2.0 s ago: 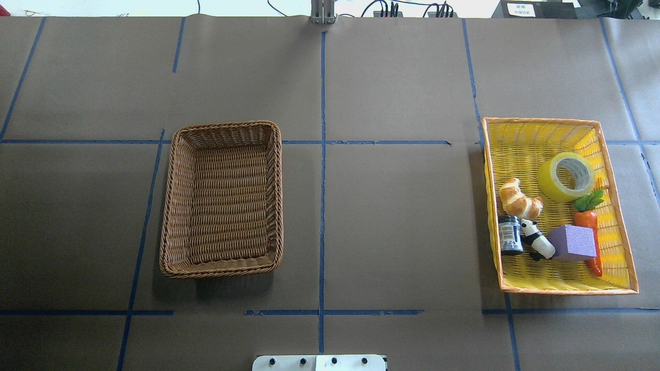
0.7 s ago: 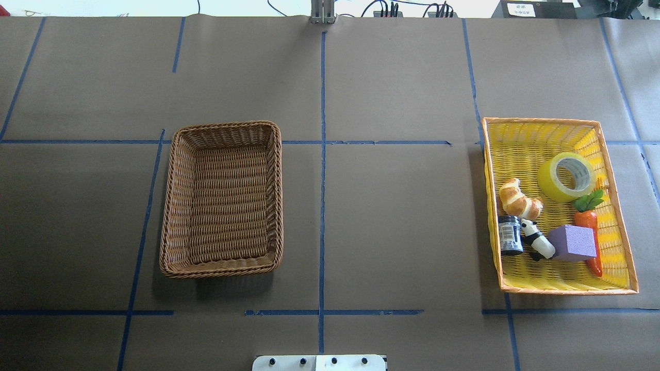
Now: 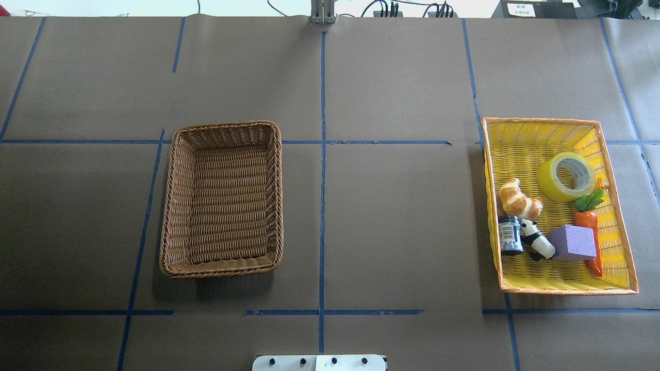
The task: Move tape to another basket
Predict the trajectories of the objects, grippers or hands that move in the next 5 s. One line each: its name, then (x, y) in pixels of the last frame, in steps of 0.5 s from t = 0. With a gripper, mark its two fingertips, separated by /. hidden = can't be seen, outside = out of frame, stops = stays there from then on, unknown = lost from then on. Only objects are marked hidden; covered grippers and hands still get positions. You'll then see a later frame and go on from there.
robot's right gripper: outside outside outside (652, 120)/outside (595, 145)/(634, 144) (571, 163)/(610, 158) (564, 172)/(602, 167) (562, 172)/(599, 168) (561, 175)/(599, 171) (559, 175)/(591, 171) (567, 174)/(575, 173)

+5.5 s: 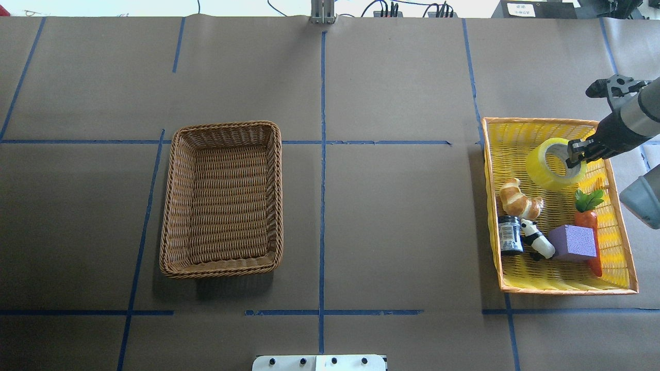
yellow tape roll: (555, 165) (554, 142) (520, 121) (468, 115) (424, 129) (380, 161) (323, 200) (301, 220) (292, 227) (283, 236) (281, 242)
robot's left gripper: outside outside outside (5, 127)/(38, 115) (80, 129)/(102, 101) (134, 144)/(139, 104) (192, 170)/(184, 118) (240, 206)/(235, 153) (262, 224)/(258, 171) (276, 235)/(273, 182) (284, 244)/(281, 191)
robot's right gripper: (568, 165)/(576, 164) (568, 147)/(575, 147) (535, 124)/(542, 126) (475, 125)/(481, 129) (429, 142)/(433, 147) (382, 175)/(385, 180) (327, 213)/(331, 218) (308, 232)/(312, 237) (301, 239)/(305, 244) (291, 247)/(295, 252) (287, 252)/(291, 257)

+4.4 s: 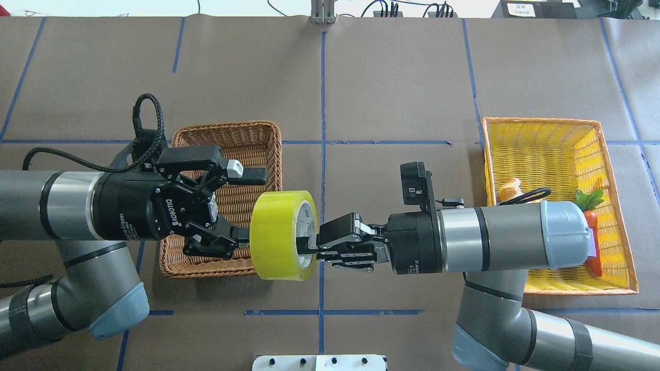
yellow tape roll: (284, 235) (281, 240) (279, 246) (277, 251) (266, 252) (234, 218) (234, 204) (221, 204) (224, 196) stops
robot's left gripper: (273, 231)/(269, 178) (284, 243)/(280, 190) (287, 242)/(285, 196) (292, 222)/(292, 222) (280, 224)/(280, 223) (250, 194)/(250, 193) (264, 182)/(265, 181) (247, 196)/(248, 196) stops
robot's right gripper: (292, 246)/(296, 251) (287, 250)/(292, 255) (285, 255)/(290, 260) (283, 250)/(298, 268) (287, 244)/(307, 268) (316, 185)/(342, 212) (366, 134)/(400, 157) (427, 126)/(467, 132) (485, 130)/(524, 126) (507, 124)/(546, 119) (512, 122)/(551, 117)

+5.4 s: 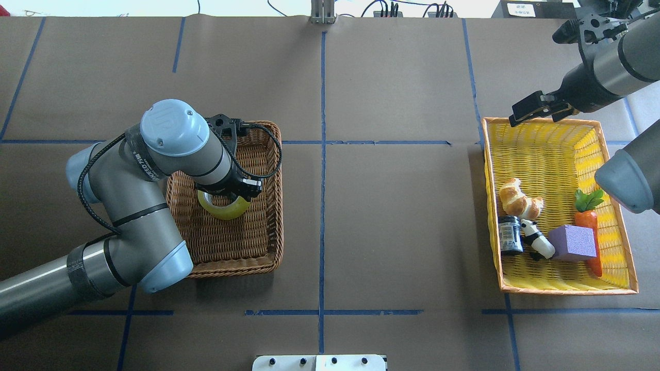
robot's left gripper: (240, 198)/(245, 198) (223, 194)/(259, 196) (193, 184)/(234, 186) (98, 141)/(141, 151) outside/(14, 119) outside outside outside outside outside outside
robot's right gripper: (512, 123)/(550, 118) (512, 123)/(551, 118) (545, 121)/(583, 115) (656, 125)/outside outside outside outside outside outside outside outside

